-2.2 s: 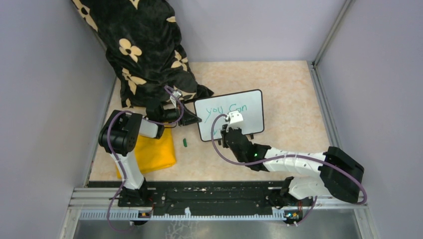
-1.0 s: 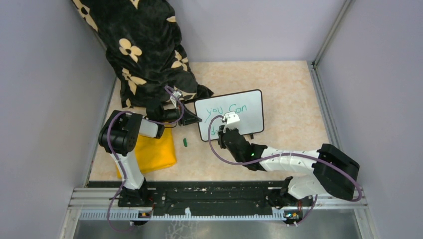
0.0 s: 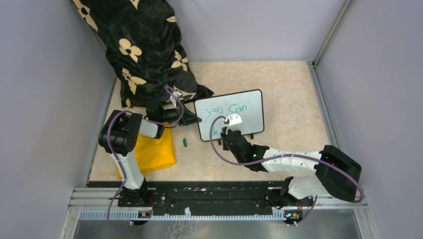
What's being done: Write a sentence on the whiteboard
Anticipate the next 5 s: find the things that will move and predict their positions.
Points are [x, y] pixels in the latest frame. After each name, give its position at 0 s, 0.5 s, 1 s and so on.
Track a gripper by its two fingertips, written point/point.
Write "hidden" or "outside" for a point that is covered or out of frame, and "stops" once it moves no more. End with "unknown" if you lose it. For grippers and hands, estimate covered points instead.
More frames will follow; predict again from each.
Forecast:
green marker: [223, 134] [223, 133] [224, 132] [223, 131] [223, 131] [223, 129] [232, 125] [237, 126] [236, 128] [232, 128] [232, 127]
robot's right gripper: [223, 134]/[225, 134] [224, 133]/[226, 132] [224, 132]/[226, 132] [224, 131]/[225, 131] [223, 130]/[224, 129] [221, 131]/[222, 130] [228, 122]/[229, 122] [244, 120]/[246, 120] [233, 126]/[234, 126] stops

